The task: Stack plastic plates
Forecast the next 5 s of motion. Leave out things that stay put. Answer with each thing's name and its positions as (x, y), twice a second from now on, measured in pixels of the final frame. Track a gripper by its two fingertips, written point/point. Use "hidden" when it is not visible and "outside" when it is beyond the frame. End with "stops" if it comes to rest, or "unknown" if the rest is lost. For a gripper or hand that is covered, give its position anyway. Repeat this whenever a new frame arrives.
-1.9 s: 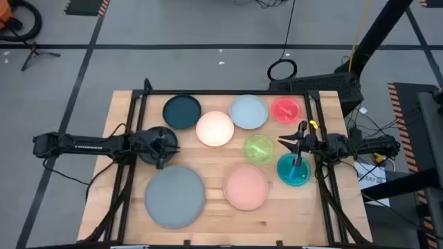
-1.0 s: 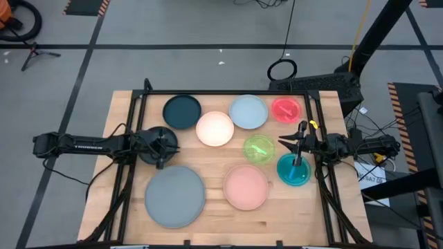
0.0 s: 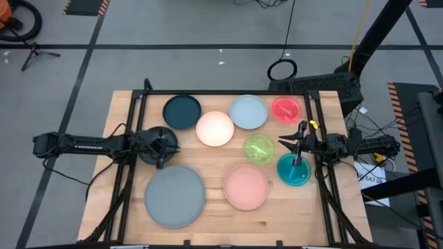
robot's left gripper: (180, 148)/(180, 152) (180, 146)/(180, 150) (183, 133)/(183, 136) (179, 124)/(179, 126) (183, 114)/(184, 117) (193, 129)/(194, 132) (203, 140)/(203, 143) (208, 149)/(208, 153) (212, 143)/(212, 146) (218, 144)/(218, 146) (221, 144)/(221, 154)
robot's right gripper: (278, 142)/(278, 139) (278, 142)/(278, 139) (281, 140)/(281, 137) (281, 135)/(281, 132) (277, 132)/(278, 130) (271, 130)/(271, 127) (273, 122)/(274, 119) stops

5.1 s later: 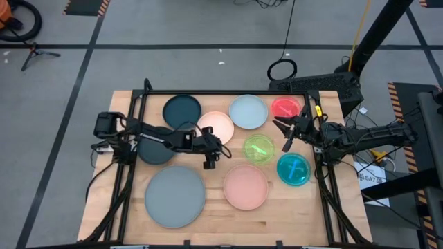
pale pink plate: (215, 129) (215, 129) (214, 129) (217, 133) (197, 156) (176, 179) (165, 192) (167, 192) (168, 191) (171, 191) (172, 192)
robot's left gripper: (220, 144)/(220, 153) (217, 139)/(217, 147) (216, 147)/(217, 147) (219, 152)/(219, 152) (199, 184)/(199, 185) (172, 206)/(172, 206) (170, 210)/(170, 212) (174, 205)/(174, 207) (179, 191)/(179, 194) (188, 194)/(189, 197) (189, 193)/(189, 195)

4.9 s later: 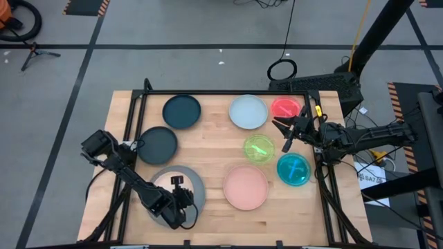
dark teal plate: (181, 111) (181, 111) (181, 111) (181, 111) (181, 111) (181, 111) (181, 111) (184, 110) (189, 112) (186, 138) (173, 175)
robot's left gripper: (190, 195)/(190, 197) (189, 182)/(189, 185) (196, 143)/(196, 146) (195, 120)/(195, 122) (192, 114)/(193, 121) (191, 119)/(192, 127) (191, 119)/(193, 127) (190, 122)/(192, 127) (193, 123)/(193, 124) (193, 164)/(193, 164) (170, 193)/(170, 194)
robot's right gripper: (273, 120)/(274, 118) (273, 120)/(274, 117) (273, 120)/(274, 117) (273, 120)/(274, 117) (273, 120)/(274, 117) (273, 120)/(275, 117) (273, 119)/(275, 117) (273, 119)/(275, 117) (272, 124)/(273, 122) (262, 144)/(263, 141) (252, 160)/(253, 157)

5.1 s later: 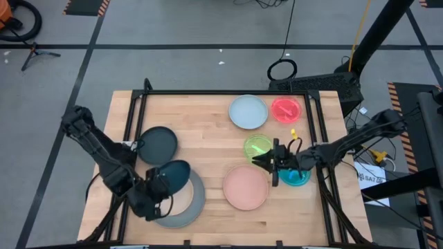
dark teal plate: (171, 178) (170, 189) (172, 191) (171, 191) (171, 191) (171, 191) (171, 191) (171, 191) (173, 186) (183, 164) (200, 134)
robot's left gripper: (169, 197)/(169, 197) (168, 205)/(168, 207) (170, 205)/(170, 207) (172, 207)/(171, 209) (172, 213)/(172, 216) (173, 211)/(173, 212) (176, 207)/(177, 217) (177, 206)/(178, 215) (177, 210)/(177, 210) (185, 187)/(185, 187) (198, 154)/(198, 154)

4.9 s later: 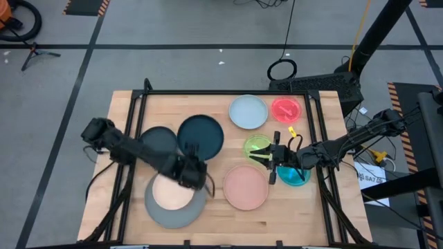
pale pink plate: (173, 188) (173, 188) (173, 188) (173, 188) (173, 188) (173, 188) (173, 188) (173, 188) (173, 190) (171, 192) (183, 187)
dark teal plate: (200, 138) (201, 118) (199, 116) stops
robot's left gripper: (198, 159)/(198, 159) (201, 136)/(201, 136) (198, 129)/(198, 129) (198, 130)/(198, 132) (190, 149)/(190, 153) (180, 175)/(179, 179) (176, 168)/(175, 174) (175, 164)/(174, 170) (174, 167)/(173, 173) (173, 170)/(173, 172) (177, 172)/(177, 172)

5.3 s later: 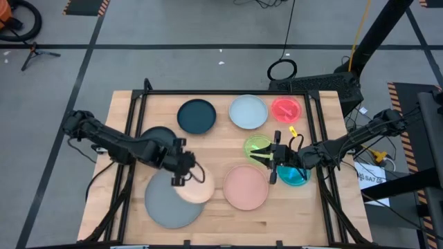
pale pink plate: (193, 183) (198, 174) (203, 165) (208, 156) stops
dark grey plate: (157, 145) (157, 145) (157, 145) (157, 145) (159, 143) (161, 139) (165, 138) (168, 160) (170, 186) (169, 188) (170, 191)
robot's left gripper: (192, 162)/(192, 162) (201, 136)/(201, 136) (203, 133)/(204, 135) (178, 144)/(179, 147) (174, 152)/(175, 155) (171, 153)/(172, 155) (170, 151)/(170, 152) (174, 181)/(174, 182) (168, 208)/(168, 209) (170, 206)/(170, 210) (181, 186)/(180, 190)

